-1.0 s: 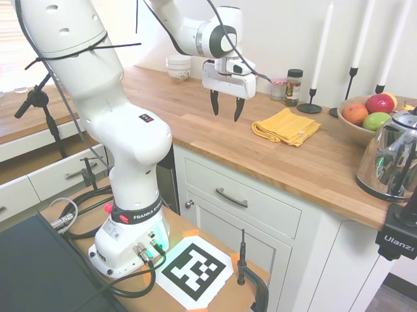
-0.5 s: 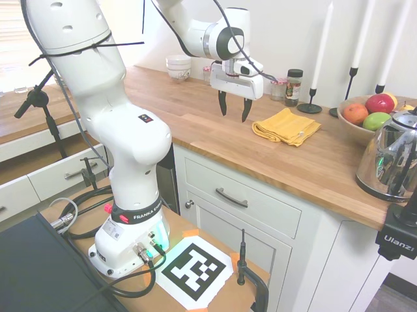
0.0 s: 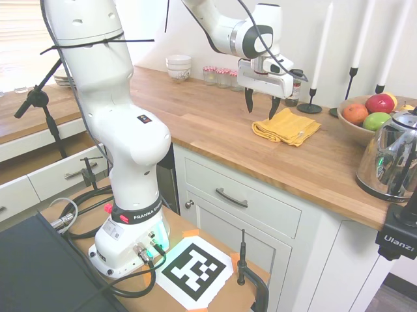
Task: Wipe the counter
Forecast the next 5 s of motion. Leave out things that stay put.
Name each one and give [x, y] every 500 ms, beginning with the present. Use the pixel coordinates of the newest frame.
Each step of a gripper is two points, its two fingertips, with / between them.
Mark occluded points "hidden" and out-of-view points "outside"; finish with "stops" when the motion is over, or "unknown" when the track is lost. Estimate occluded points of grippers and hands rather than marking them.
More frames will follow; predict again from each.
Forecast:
yellow cloth: [286, 127] [286, 127] [286, 127] [286, 127] [286, 127] [287, 127] [287, 127] [275, 123] [261, 119] [244, 114] [219, 108]
gripper: [271, 117]/[253, 110] [292, 116]/[273, 109] [300, 122]/[282, 115] [299, 129]/[281, 122] [300, 130]/[282, 122] [297, 129]/[285, 124] [292, 127]/[288, 125] [290, 126]/[289, 125] [270, 118]/[269, 117] [248, 111]/[247, 111] [223, 103]/[221, 103]

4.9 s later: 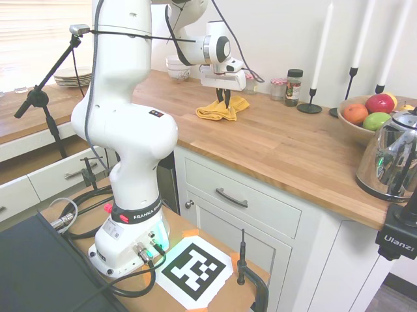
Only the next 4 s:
yellow cloth: [222, 109] [208, 106] [199, 105] [215, 106] [245, 112] [271, 119] [287, 124] [293, 128] [293, 129]
gripper: [227, 105]/[226, 104] [211, 100]/[210, 100] [200, 100]/[199, 100] [222, 102]/[221, 102] [249, 108]/[248, 108] [277, 117]/[275, 117] [293, 124]/[292, 123] [297, 127]/[296, 126] [299, 130]/[294, 128]

